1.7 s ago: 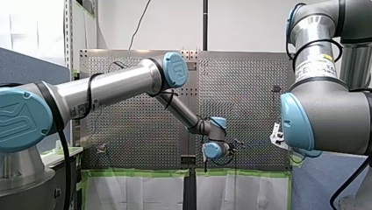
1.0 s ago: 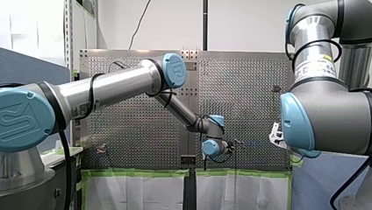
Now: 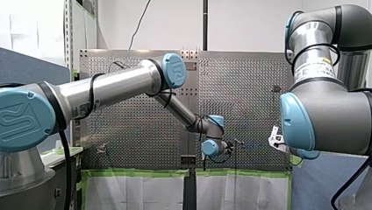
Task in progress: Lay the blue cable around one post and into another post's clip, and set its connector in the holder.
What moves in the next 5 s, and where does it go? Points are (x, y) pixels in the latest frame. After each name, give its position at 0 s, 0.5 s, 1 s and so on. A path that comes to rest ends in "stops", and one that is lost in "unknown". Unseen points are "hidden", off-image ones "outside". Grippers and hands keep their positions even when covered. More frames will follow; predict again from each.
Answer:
robot's left gripper: (230, 148) (230, 148) (228, 154) (230, 152) (233, 145) (231, 146) (228, 147) (225, 152) (225, 150) (222, 148) (222, 145)

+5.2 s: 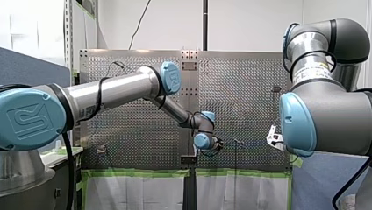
robot's left gripper: (221, 145) (220, 144) (220, 143) (220, 148) (225, 143) (232, 147) (236, 142) (237, 141) (236, 141) (233, 141) (233, 141)

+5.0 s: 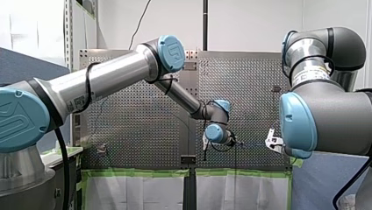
robot's left gripper: (233, 141) (233, 141) (230, 131) (225, 117) (219, 105) (207, 92) (193, 82) (188, 75) (183, 72) (177, 77) (174, 101)

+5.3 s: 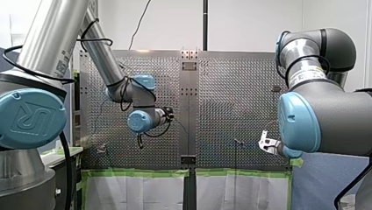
blue cable with connector: (177, 120) (177, 120) (178, 118) (179, 117) (179, 117) (180, 116) (183, 113) stops
robot's left gripper: (171, 114) (163, 121) (157, 129) stops
robot's right gripper: (271, 148) (271, 148) (273, 147) (274, 141) (269, 129) (264, 120) (262, 109) (262, 100) (265, 95) (268, 92) (272, 88)

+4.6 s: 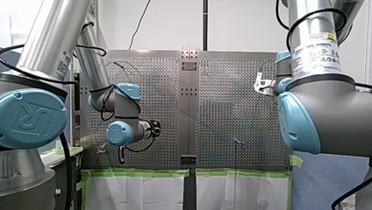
robot's right gripper: (269, 90) (273, 88) (279, 86) (283, 87) (284, 88) (283, 88) (284, 88) (282, 89) (281, 87) (281, 88) (279, 90)

